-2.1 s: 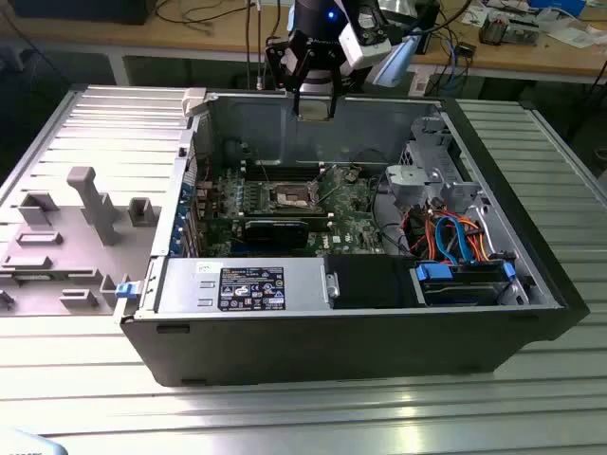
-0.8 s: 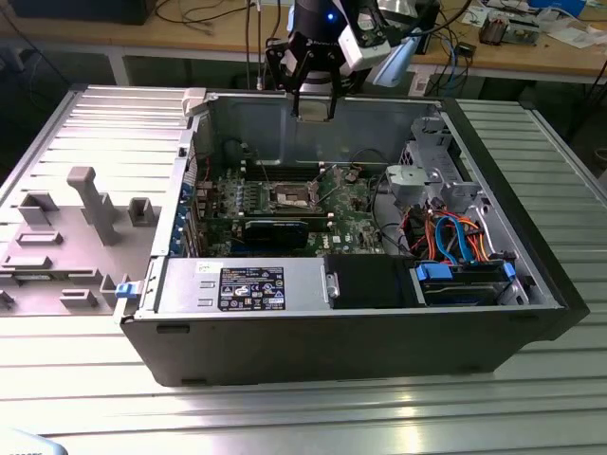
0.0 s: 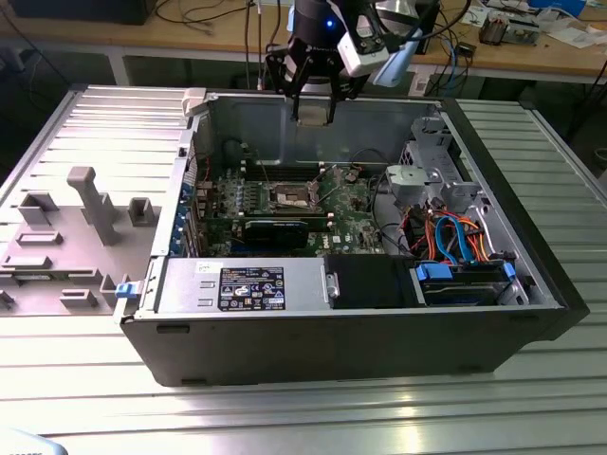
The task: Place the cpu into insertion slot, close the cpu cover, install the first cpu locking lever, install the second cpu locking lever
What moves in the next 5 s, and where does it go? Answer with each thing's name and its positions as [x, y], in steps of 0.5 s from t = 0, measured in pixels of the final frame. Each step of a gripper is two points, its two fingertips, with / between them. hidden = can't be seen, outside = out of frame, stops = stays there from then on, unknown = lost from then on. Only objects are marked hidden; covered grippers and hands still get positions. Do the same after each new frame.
silver square CPU: [313, 115] [312, 115] [312, 116] [312, 118] [312, 121] [310, 128] stops
gripper: [327, 122]/[297, 120] [327, 122]/[297, 121] [326, 123]/[297, 121] [326, 124]/[296, 123] [326, 128]/[296, 127] [325, 134]/[294, 132] stops

